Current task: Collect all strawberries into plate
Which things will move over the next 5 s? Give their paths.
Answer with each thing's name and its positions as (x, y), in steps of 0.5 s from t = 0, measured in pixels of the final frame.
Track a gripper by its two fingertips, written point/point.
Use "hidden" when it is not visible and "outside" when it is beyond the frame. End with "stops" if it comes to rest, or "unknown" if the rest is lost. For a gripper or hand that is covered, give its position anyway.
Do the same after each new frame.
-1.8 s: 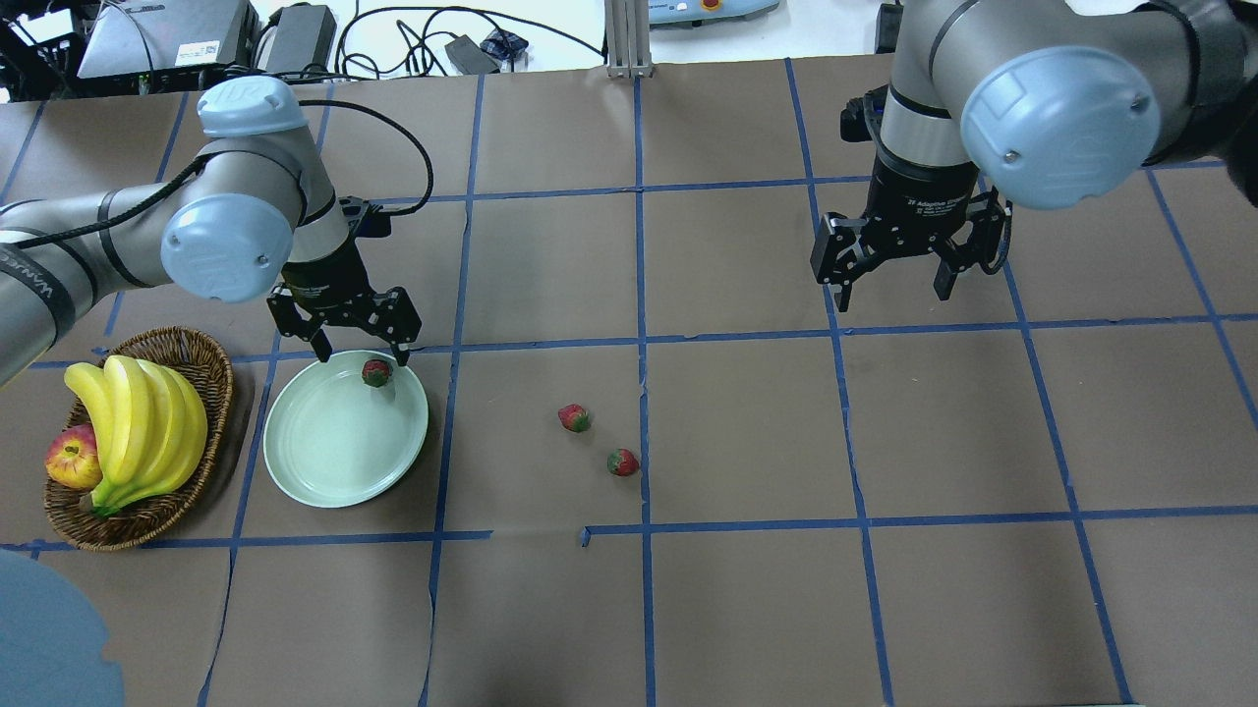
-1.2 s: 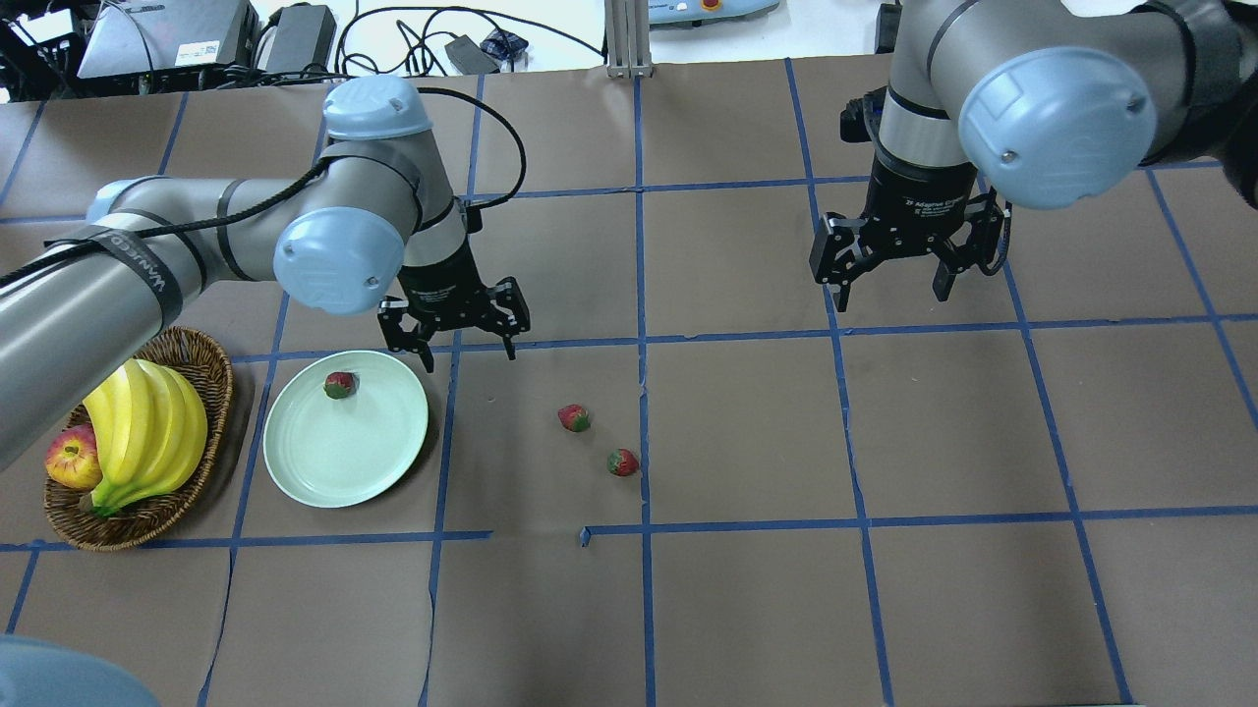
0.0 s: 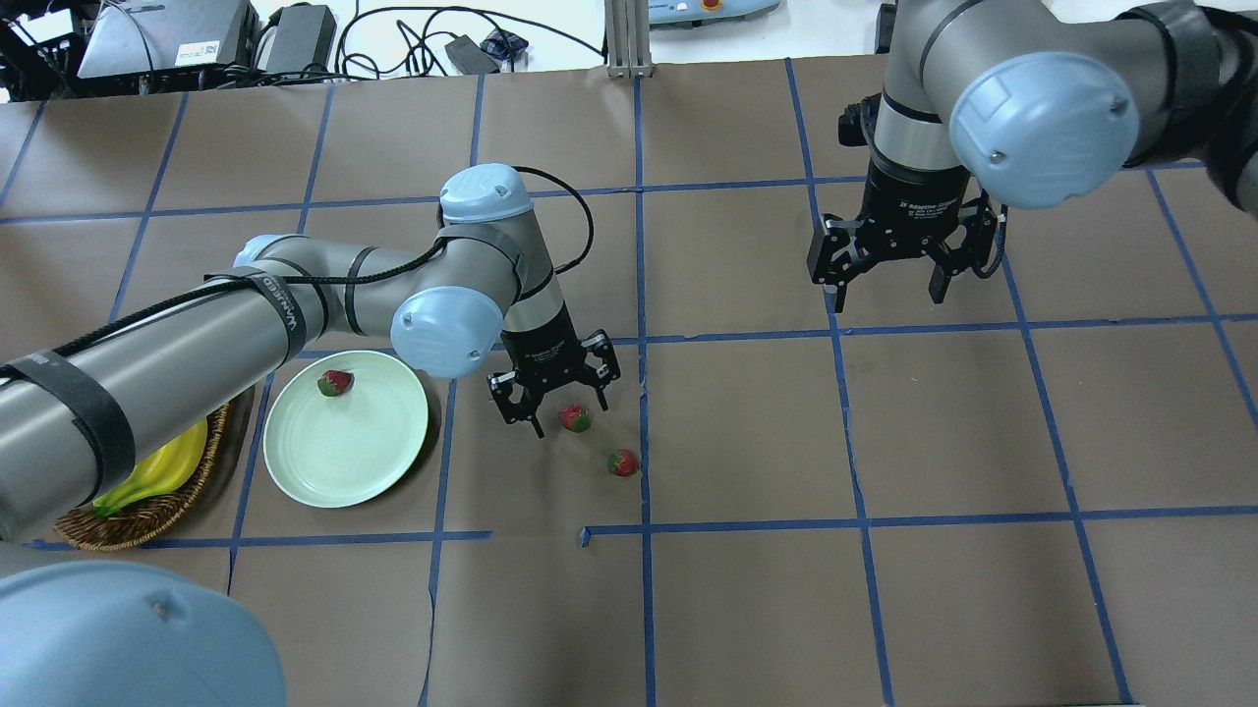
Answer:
red strawberry: (574, 418) (547, 393) (520, 368) (454, 354) (390, 381) (397, 438) stops
robot's left gripper: (540, 431)/(602, 404) (561, 431)/(589, 419) (547, 393)/(571, 386) (445, 363)/(470, 362) (372, 388)/(395, 393) (335, 387)/(393, 403) (381, 352)/(452, 357) (495, 381)/(568, 365) (571, 434)/(640, 405) (581, 464)/(648, 436) (593, 476)/(658, 449)

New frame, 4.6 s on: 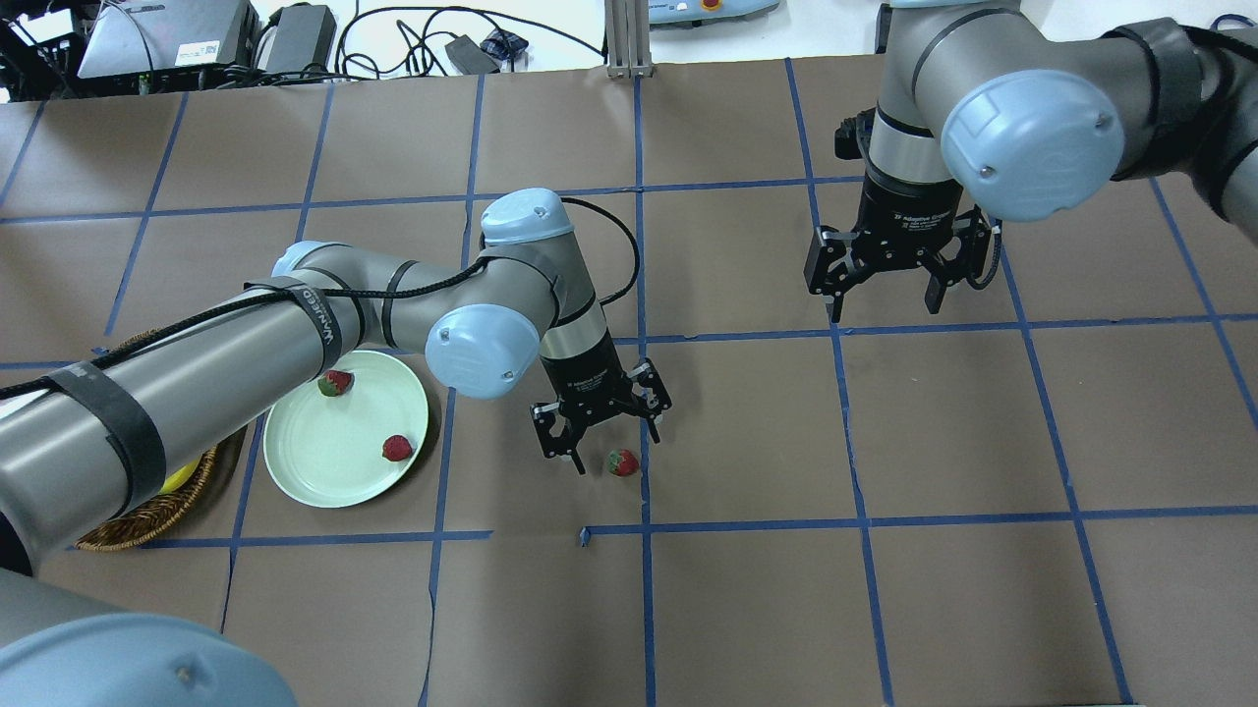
red strawberry: (621, 462) (621, 462) (623, 460) (590, 413) (472, 364) (374, 357) (364, 374) (393, 404) stops
robot's left gripper: (584, 468)/(651, 439) (594, 476)/(657, 450) (614, 473)/(639, 464) (592, 430)/(618, 423) (463, 373)/(491, 370) (349, 360)/(376, 363) (318, 334)/(377, 342) (319, 216)/(393, 225) (313, 182)/(390, 191) (307, 178)/(384, 187) (314, 216)/(390, 223)

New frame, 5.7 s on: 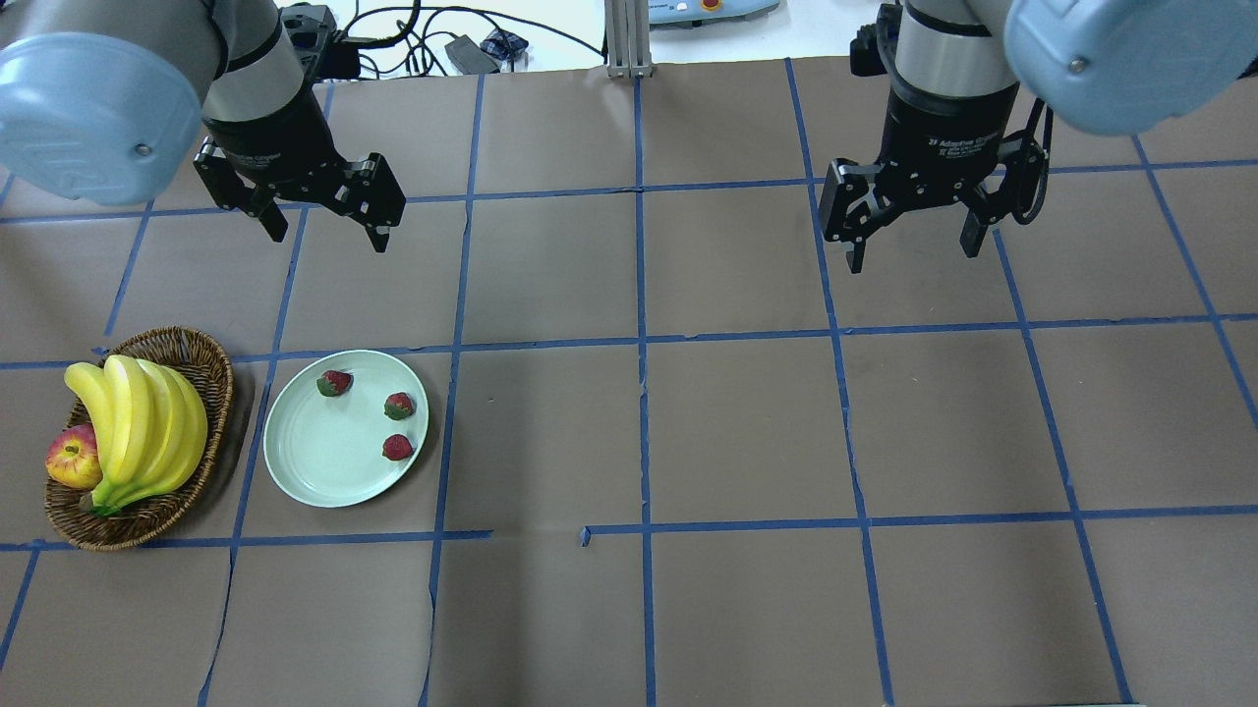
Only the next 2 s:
robot's left gripper: (287, 236)/(380, 244) (303, 254)/(402, 256) (343, 272)/(440, 274) (340, 283)/(439, 286) (337, 285)/(436, 288)
robot's right gripper: (857, 267)/(961, 252) (847, 249)/(955, 239) (836, 241)/(943, 234) (832, 248)/(936, 241) (830, 245)/(933, 238)

